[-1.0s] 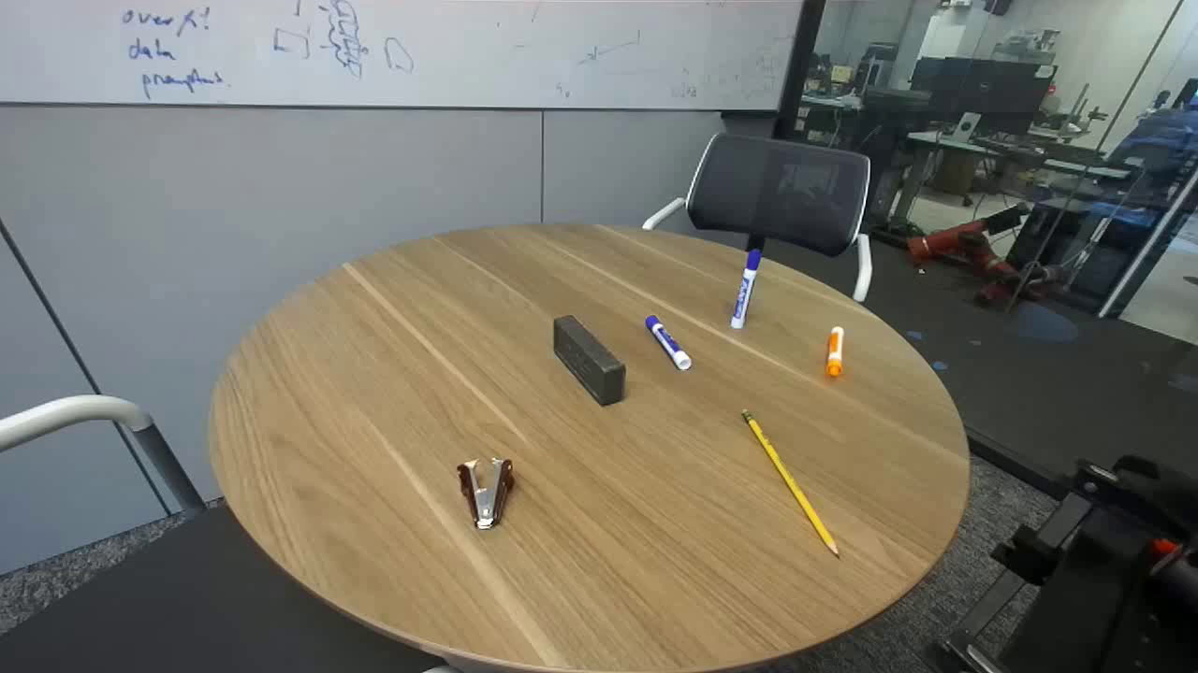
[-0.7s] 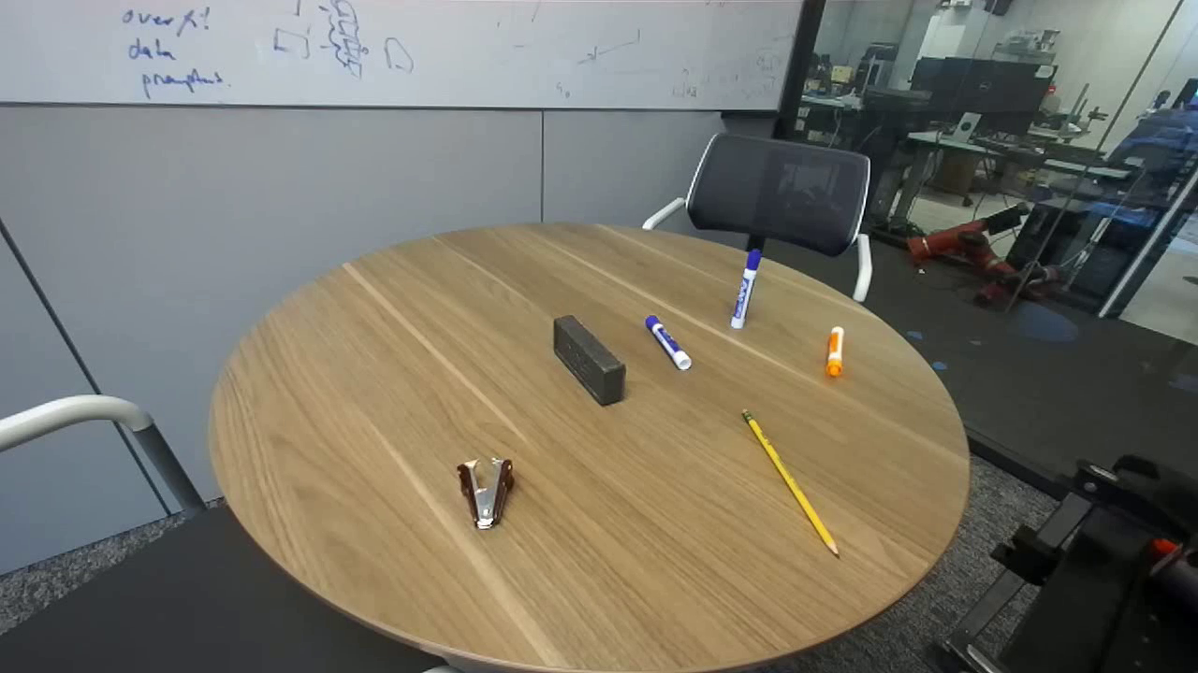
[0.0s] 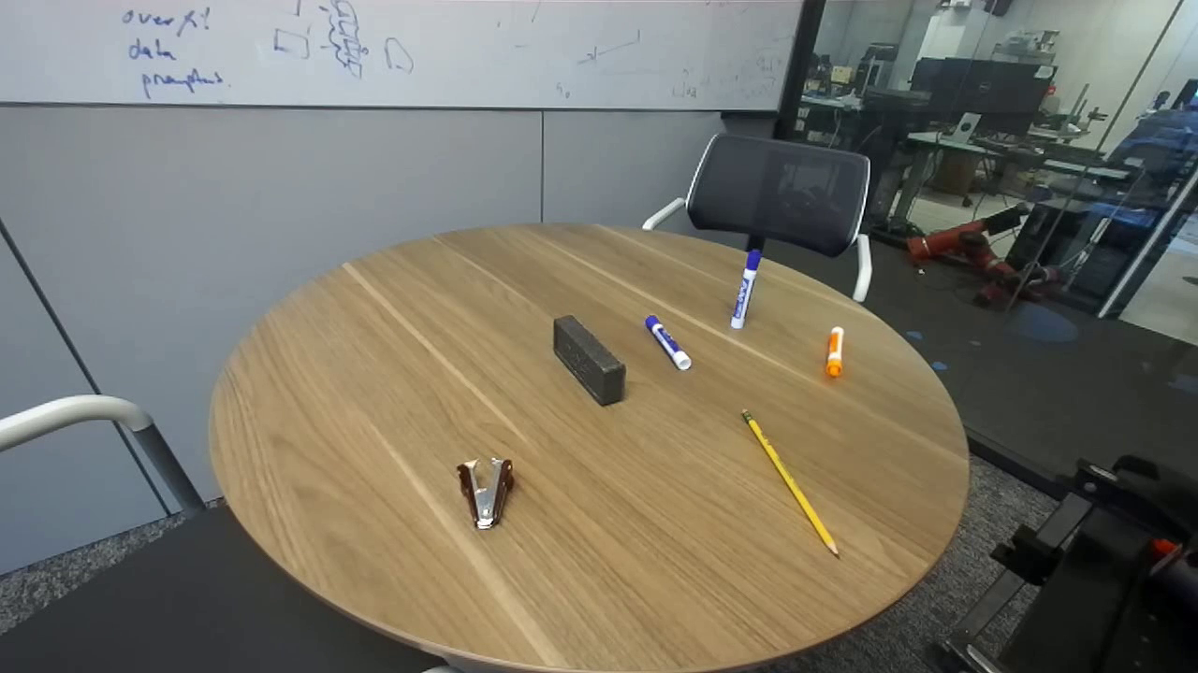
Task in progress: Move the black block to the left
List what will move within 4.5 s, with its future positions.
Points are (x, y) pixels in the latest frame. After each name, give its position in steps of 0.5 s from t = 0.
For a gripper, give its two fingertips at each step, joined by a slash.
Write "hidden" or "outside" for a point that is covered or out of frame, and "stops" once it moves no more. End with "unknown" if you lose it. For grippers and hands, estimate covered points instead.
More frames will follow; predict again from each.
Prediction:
black rectangular block: (588, 359) (588, 359) (588, 359) (588, 359) (588, 359) (582, 361) (554, 373) (573, 393) (609, 399) (620, 400)
gripper: outside (1030, 127)/(908, 125) (798, 214)/(688, 214) (676, 290)/(587, 292) (632, 345)/(555, 344) (602, 377)/(558, 377) (560, 386)/(535, 388) (592, 404)/(567, 408) (658, 418)/(600, 431) (714, 404)/(627, 425)

